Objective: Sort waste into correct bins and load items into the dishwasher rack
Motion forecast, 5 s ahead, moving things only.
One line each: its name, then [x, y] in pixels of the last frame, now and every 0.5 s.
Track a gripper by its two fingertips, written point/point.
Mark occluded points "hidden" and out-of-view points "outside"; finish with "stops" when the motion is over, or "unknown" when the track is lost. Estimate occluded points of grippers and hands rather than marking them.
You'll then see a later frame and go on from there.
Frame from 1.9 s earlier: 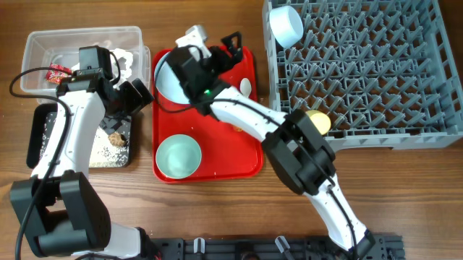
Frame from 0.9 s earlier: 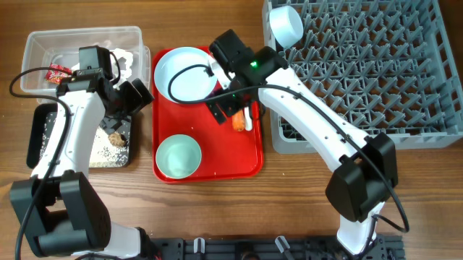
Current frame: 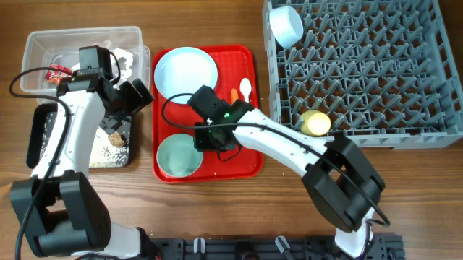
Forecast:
green bowl: [179, 155] [187, 147] [255, 70] [310, 42] [312, 45] [310, 48] [303, 60] [291, 78] stops
robot's right gripper: [200, 141]/[209, 142] [208, 145]/[208, 145] [285, 72]/[285, 72] [324, 39]/[324, 39] [324, 35]/[324, 35] [322, 36]/[323, 36] [292, 51]/[300, 40] [254, 62]/[278, 41] [191, 84]/[207, 71] [205, 50]/[224, 48] [212, 71]/[225, 71]

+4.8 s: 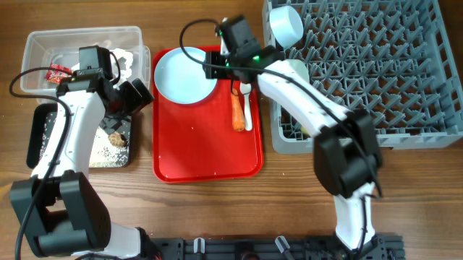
light blue plate: [186, 75] [191, 73] [197, 72] [235, 49] [308, 18] [325, 25] [328, 35] [327, 42] [331, 41] stops
robot's right gripper: [206, 66]/[222, 66] [214, 80]/[224, 80] [222, 85]/[222, 85] [273, 28]/[273, 28] [370, 10]/[370, 10] [371, 13]/[372, 13] [376, 15]/[376, 15] [331, 24]/[370, 15] [291, 23]/[333, 15] [225, 56]/[250, 48] [225, 84]/[249, 83]

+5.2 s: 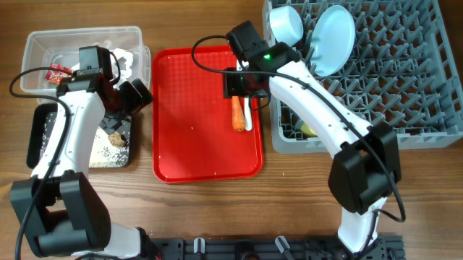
white plastic spoon: [247, 103] [247, 103] [246, 104] [245, 104] [248, 86] [317, 76] [332, 94] [330, 100] [328, 102] stops
robot's left gripper: [122, 121]/[150, 100] [122, 121]/[150, 100] [122, 121]/[150, 100] [122, 121]/[150, 100] [122, 121]/[149, 100] [122, 121]/[150, 100] [122, 121]/[149, 100] [122, 121]/[150, 100] [122, 121]/[150, 100] [122, 117]/[149, 96] [163, 100]/[193, 89]
robot's right gripper: [227, 88]/[247, 87] [241, 92]/[254, 93] [244, 95]/[254, 96] [247, 95]/[249, 96] [243, 78]/[245, 78] [333, 63]/[335, 65] [346, 91]/[347, 94] [347, 82]/[349, 95] [337, 71]/[357, 102] [332, 68]/[369, 86] [330, 72]/[368, 87]

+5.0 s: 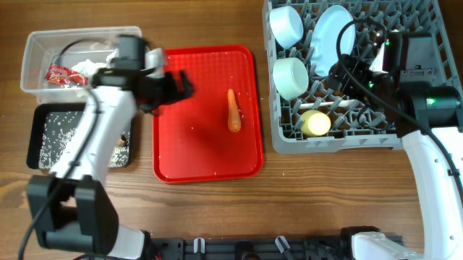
orange carrot: [234, 110] [234, 110] [234, 110] [233, 111] [174, 99] [101, 107] [84, 135] [82, 140] stops
robot's left gripper: [163, 100]/[193, 89] [217, 109]/[248, 117] [230, 115]/[247, 120] [232, 119]/[241, 120] [195, 97]/[205, 95] [68, 113]/[74, 105] [86, 145]/[90, 134] [88, 138]/[97, 115] [91, 110]/[119, 85] [96, 108]/[124, 85] [96, 108]/[125, 85]
robot's right gripper: [330, 72]/[368, 87] [329, 75]/[368, 90] [329, 77]/[367, 92] [329, 79]/[367, 94] [329, 79]/[367, 94] [329, 79]/[367, 94] [329, 79]/[367, 94] [328, 80]/[367, 93] [336, 80]/[384, 82] [356, 115]/[413, 111] [349, 81]/[406, 73]

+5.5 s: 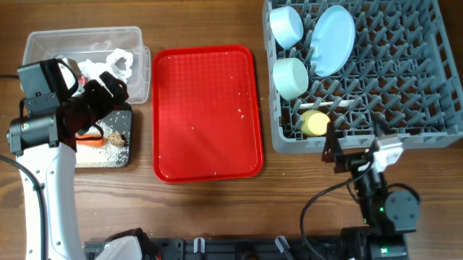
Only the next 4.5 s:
robot's left gripper: [96, 108]/[125, 85] [96, 108]/[125, 85] [96, 108]/[125, 85] [96, 109]/[125, 86] [90, 101]/[126, 87] [118, 124]/[155, 125] [119, 129]/[156, 132] [126, 137]/[161, 137] stops
robot's right gripper: [326, 127]/[370, 120] [327, 132]/[369, 129] [325, 135]/[365, 131] stops

